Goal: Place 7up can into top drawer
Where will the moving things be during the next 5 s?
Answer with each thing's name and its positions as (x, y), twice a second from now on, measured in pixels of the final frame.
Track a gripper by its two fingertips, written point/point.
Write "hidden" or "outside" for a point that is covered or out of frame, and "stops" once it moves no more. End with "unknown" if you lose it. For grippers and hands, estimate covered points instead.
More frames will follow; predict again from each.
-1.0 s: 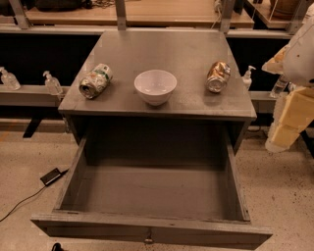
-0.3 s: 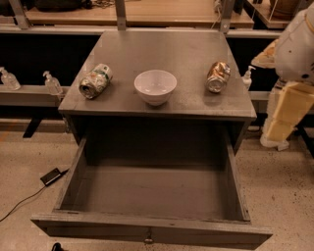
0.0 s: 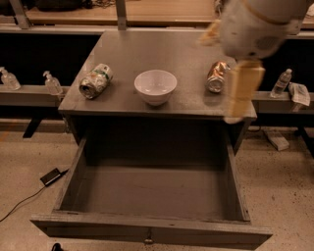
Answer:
green and white 7up can: (96, 81) (96, 81) (96, 81) (96, 81) (96, 81) (96, 81) (96, 81) (98, 81) (104, 82) (93, 75) (100, 87)
robot gripper: (200, 42)/(232, 121) (131, 37)/(184, 107) (100, 38)/(164, 95) (89, 40)/(156, 84) (79, 44)/(148, 72) (69, 61)/(132, 82) (67, 74)/(123, 88) (74, 82)/(120, 91) (90, 84)/(119, 90) (79, 77)/(106, 84) (85, 89)/(114, 99)

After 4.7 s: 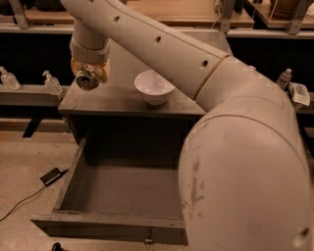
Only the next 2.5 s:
green and white 7up can: (91, 72) (105, 95) (136, 129) (163, 139) (179, 153) (186, 163)
robot gripper: (77, 75)/(104, 81) (89, 96)/(118, 107) (120, 130)/(149, 144) (149, 140)/(173, 155) (166, 153)/(189, 168) (174, 162)/(197, 178)

